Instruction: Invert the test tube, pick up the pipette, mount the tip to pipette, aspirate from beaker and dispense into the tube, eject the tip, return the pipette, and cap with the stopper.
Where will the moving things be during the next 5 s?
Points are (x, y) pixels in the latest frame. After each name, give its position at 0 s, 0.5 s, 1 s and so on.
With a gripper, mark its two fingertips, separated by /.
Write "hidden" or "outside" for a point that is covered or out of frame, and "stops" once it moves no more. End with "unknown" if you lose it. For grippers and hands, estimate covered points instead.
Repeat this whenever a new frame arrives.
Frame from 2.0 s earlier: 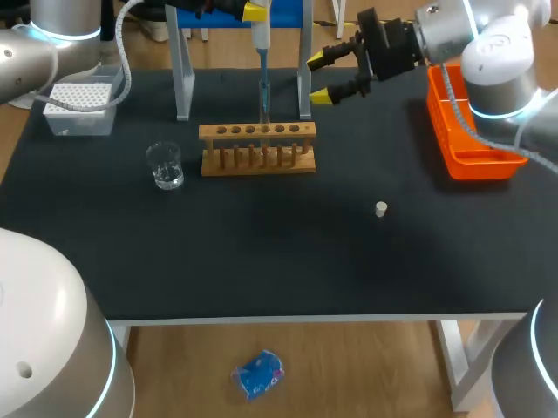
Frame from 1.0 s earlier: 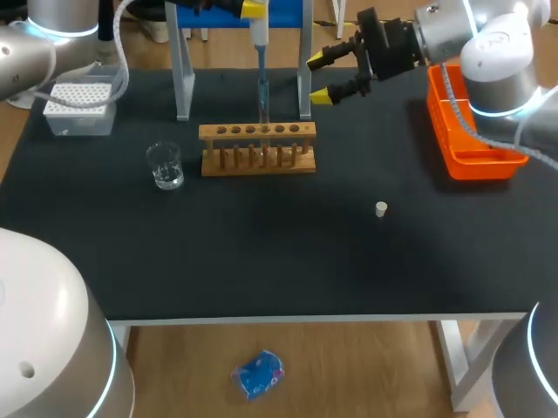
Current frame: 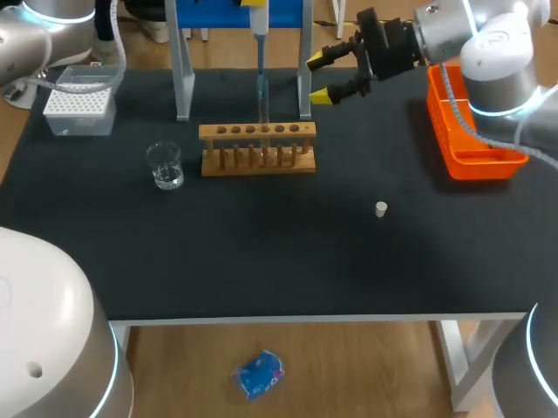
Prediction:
white and blue pipette with tip: (259, 10) (260, 10) (261, 9) (261, 7) (263, 10) (264, 12) (265, 10) (265, 6) (265, 2) stops

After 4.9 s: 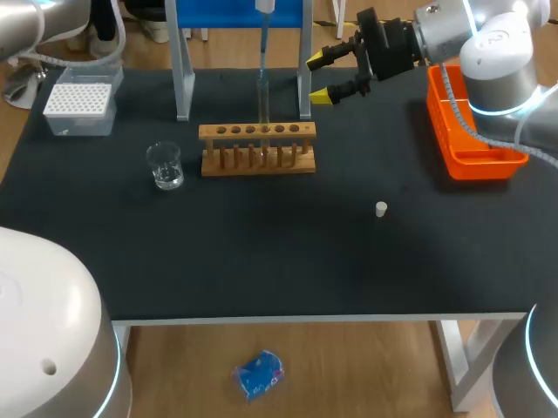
white and blue pipette with tip: (266, 0) (255, 0) (246, 0) (238, 0) (237, 10) (265, 56) (276, 75) (276, 76) (276, 77) (276, 77) (270, 94)
robot's left gripper: outside outside outside outside outside (282, 36)/(280, 45) (286, 47)/(286, 56) (286, 47)/(285, 56) (286, 47)/(285, 56) (286, 47)/(285, 56) (279, 67)/(279, 77)
robot's right gripper: (308, 98)/(305, 69) (308, 98)/(305, 69) (308, 98)/(304, 69) (307, 98)/(304, 69) (307, 98)/(304, 69) (307, 98)/(304, 69) (311, 98)/(308, 69) (368, 121)/(360, 88) (358, 148)/(346, 114) (346, 151)/(335, 118) (346, 151)/(335, 118)

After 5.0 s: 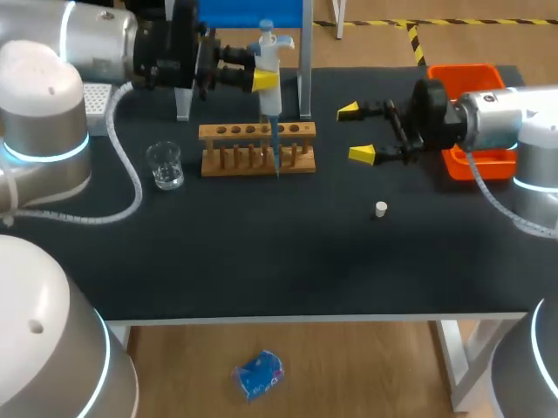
white and blue pipette with tip: (270, 94) (276, 99) (282, 104) (288, 110) (288, 110) (287, 110) (285, 110) (284, 110) (284, 110) (284, 110) (289, 109)
robot's left gripper: (279, 67)/(279, 77) (292, 89)/(292, 99) (299, 85)/(299, 95) stops
robot's right gripper: (346, 151)/(335, 118) (346, 151)/(335, 118) (346, 151)/(335, 118) (331, 148)/(319, 114) (300, 141)/(289, 106) (284, 138)/(278, 109) (274, 130)/(271, 112) (271, 139)/(267, 104) (265, 132)/(262, 102) (265, 122)/(264, 112) (270, 122)/(269, 112)

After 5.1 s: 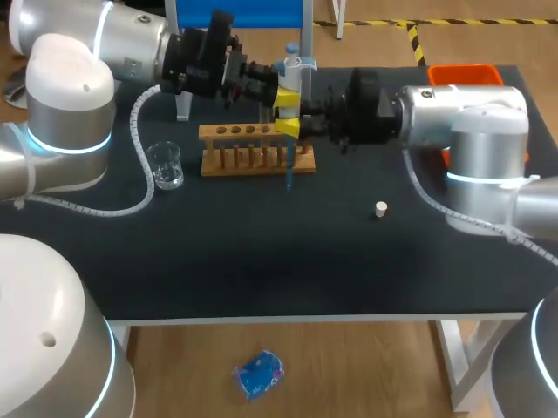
white and blue pipette with tip: (290, 109) (292, 110) (290, 109) (290, 108) (293, 108) (303, 106) (342, 102) (370, 98) (377, 96) (380, 98) (407, 90)
robot's left gripper: (300, 86)/(300, 95) (301, 86)/(300, 95) (300, 86)/(299, 95) (299, 85)/(299, 94) (300, 81)/(299, 99) (300, 74)/(298, 107) stops
robot's right gripper: (272, 122)/(270, 112) (274, 123)/(272, 113) (271, 124)/(269, 114) (271, 124)/(269, 114) (271, 124)/(269, 114) (283, 120)/(281, 110) (326, 114)/(324, 104) (357, 112)/(353, 102) (361, 112)/(356, 102) (364, 113)/(360, 104) (393, 104)/(388, 95)

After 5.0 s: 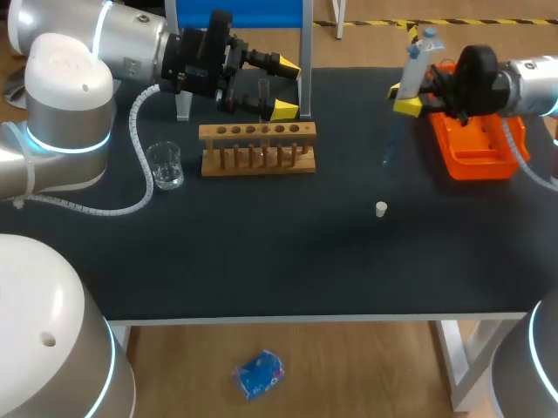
white and blue pipette with tip: (407, 90) (453, 69) (471, 65) (489, 61) (503, 58) stops
robot's left gripper: (300, 74)/(298, 107) (300, 74)/(298, 107) (300, 74)/(298, 107) (300, 74)/(298, 107) (300, 74)/(298, 107) (300, 74)/(298, 107) (295, 68)/(294, 101) (331, 23)/(332, 55) (389, 2)/(391, 31) outside/(398, 22) outside/(420, 9)
robot's right gripper: (393, 104)/(388, 95) (438, 81)/(434, 72) (481, 68)/(477, 59) (487, 66)/(484, 58) stops

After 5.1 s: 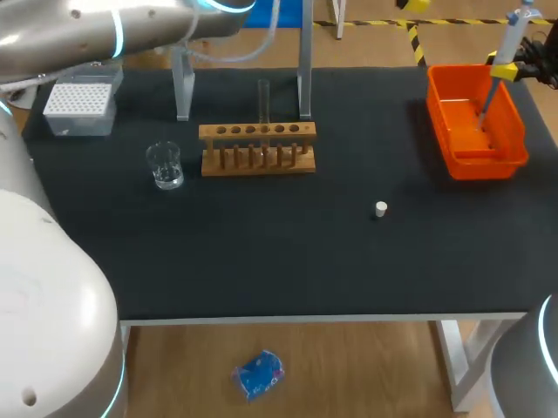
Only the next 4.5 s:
robot's left gripper: outside/(431, 3) outside outside outside outside outside outside (519, 0)/(519, 0) (523, 5)/(523, 5) (522, 8)/(522, 9)

